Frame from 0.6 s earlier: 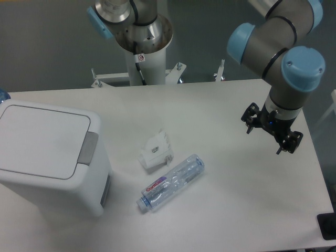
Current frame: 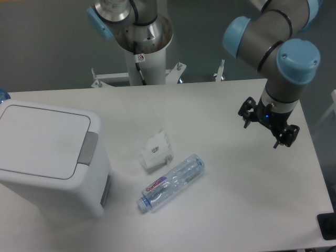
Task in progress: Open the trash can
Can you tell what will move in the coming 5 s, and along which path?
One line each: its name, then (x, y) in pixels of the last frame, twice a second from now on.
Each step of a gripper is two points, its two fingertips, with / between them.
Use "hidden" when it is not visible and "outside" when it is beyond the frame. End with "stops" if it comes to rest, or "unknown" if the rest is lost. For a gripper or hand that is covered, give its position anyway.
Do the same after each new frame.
gripper: (275, 144)/(247, 126) (258, 140)/(232, 122) (238, 145)/(206, 133) (202, 149)/(169, 138) (168, 158)/(130, 143) (147, 162)/(109, 145) (132, 165)/(95, 147) (129, 167)/(92, 150) (125, 167)/(89, 149) stops

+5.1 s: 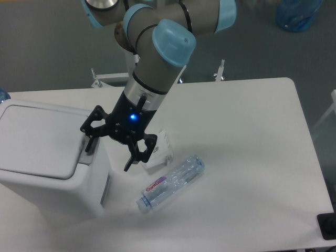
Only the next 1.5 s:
white trash can lid: (43, 141) (16, 127) (4, 121) (4, 121)
gripper: (125, 167)/(90, 150) (125, 168)/(89, 151) (131, 167)/(93, 150) (222, 155)/(184, 148)

